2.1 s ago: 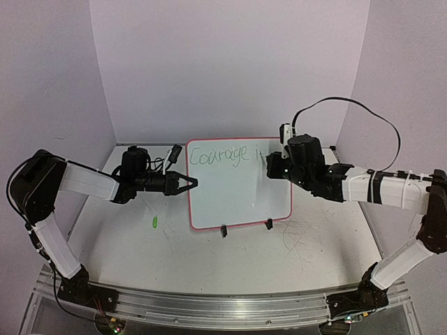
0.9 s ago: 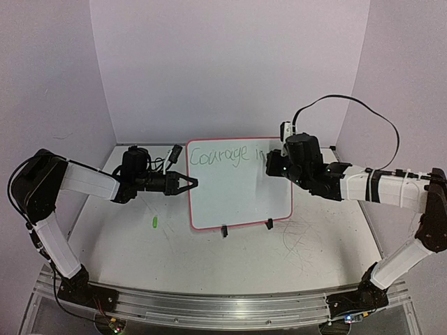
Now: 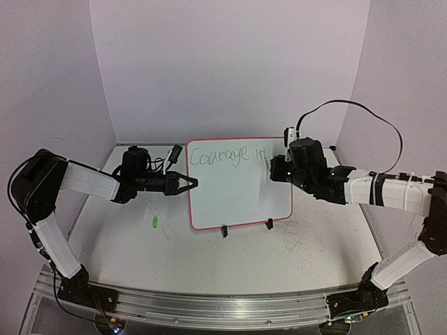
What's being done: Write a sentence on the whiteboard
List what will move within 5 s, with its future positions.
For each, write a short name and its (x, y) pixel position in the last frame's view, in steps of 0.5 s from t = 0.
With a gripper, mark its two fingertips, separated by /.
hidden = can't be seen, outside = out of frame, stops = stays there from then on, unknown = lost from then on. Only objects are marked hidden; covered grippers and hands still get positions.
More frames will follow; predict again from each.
green marker: (270, 163) (281, 150) (266, 164) (246, 166) (234, 167) (218, 174) (216, 178) (214, 183) (212, 187) (210, 189) (207, 191)
robot's left gripper: (196, 184)/(196, 184) (194, 183)/(195, 184) (185, 185)/(189, 186) (177, 186)/(181, 184) (180, 185)/(182, 185) (182, 187)/(183, 187) (182, 187)/(182, 188) (186, 195)/(187, 196) stops
robot's right gripper: (274, 162)/(275, 162) (282, 151)/(283, 152) (267, 165)/(269, 165) (248, 168)/(250, 167) (236, 167)/(238, 167) (218, 175)/(219, 175) (203, 182)/(205, 182) (204, 185)/(206, 185) (214, 187)/(216, 187) (209, 189)/(210, 189) (208, 192)/(209, 192)

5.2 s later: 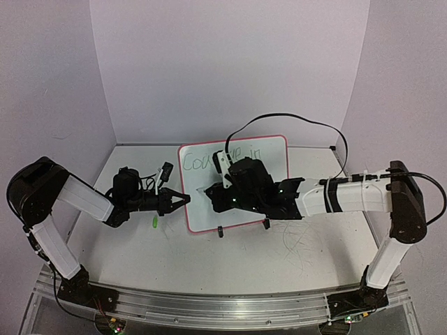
green marker: (206, 192) (208, 191) (209, 190) (206, 190) (204, 191) (210, 191) (213, 184) (212, 187) (212, 187) (213, 190) (217, 201)
robot's right gripper: (208, 192)/(210, 191) (211, 191)/(213, 191) (212, 189)/(214, 189) (209, 185)/(211, 185) (208, 190)/(209, 189) (215, 198)/(217, 197) (215, 184)/(217, 183) (214, 188)/(216, 188) (214, 187)/(215, 186) (216, 190)/(217, 190) (220, 202)/(222, 202)

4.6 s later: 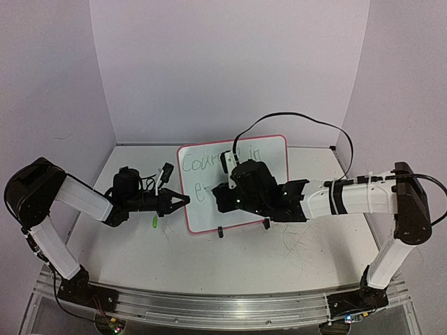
green marker: (213, 191) (217, 202) (217, 194) (217, 189) (219, 193) (220, 192) (222, 191) (222, 194) (222, 198) (222, 199) (223, 192)
robot's right gripper: (216, 190)/(217, 190) (220, 202)/(222, 202) (218, 193)/(220, 193) (218, 184)/(220, 184) (222, 193)/(224, 192) (222, 193)/(223, 192) (224, 191)/(226, 191) (224, 183)/(226, 183) (222, 186)/(224, 186) (226, 199)/(228, 199) (227, 191)/(229, 191)

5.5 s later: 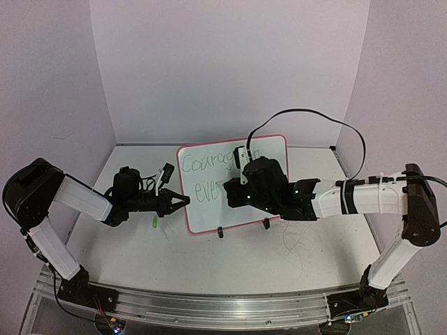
green marker: (223, 185) (223, 185) (226, 194) (226, 197) (226, 197) (226, 197) (225, 192) (224, 188) (225, 191) (231, 183) (232, 182)
robot's right gripper: (227, 185)/(229, 185) (227, 184)/(229, 184) (229, 195)/(230, 195) (229, 197)/(231, 197) (229, 197)/(231, 197) (228, 194)/(230, 194) (227, 184)/(228, 184) (227, 188)/(229, 188) (229, 192)/(230, 192) (233, 183)/(235, 183) (235, 184)/(237, 184)

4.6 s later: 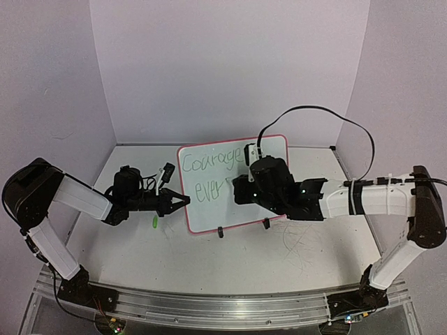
green marker: (232, 182) (232, 182) (231, 182) (231, 184) (231, 189) (233, 189) (234, 183) (234, 185) (232, 196) (223, 203) (237, 194)
robot's right gripper: (236, 181)/(238, 181) (235, 185)/(236, 185) (234, 183)/(236, 183) (233, 182)/(235, 182) (235, 190)/(236, 190) (237, 192)/(238, 192) (237, 182)/(239, 181) (237, 182)/(239, 182) (237, 198)/(239, 198) (225, 206)/(227, 206) (242, 194)/(244, 194)

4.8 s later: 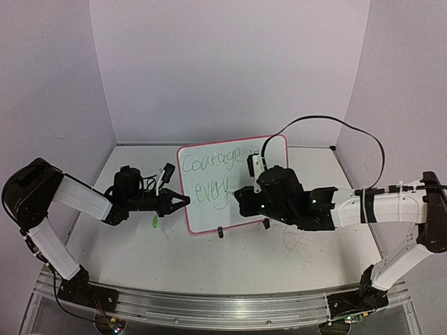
green marker: (235, 193) (241, 194) (241, 194) (247, 192) (253, 187) (250, 184) (250, 182) (247, 183) (250, 189) (249, 196) (253, 189)
robot's right gripper: (237, 194)/(238, 194) (243, 194)/(245, 194) (242, 196)/(244, 196) (247, 193)/(248, 193) (257, 189)/(258, 189) (254, 183)/(256, 183) (256, 182)/(257, 182) (250, 184)/(251, 184) (252, 190)/(254, 190) (253, 195)/(255, 195) (254, 189)/(256, 189)

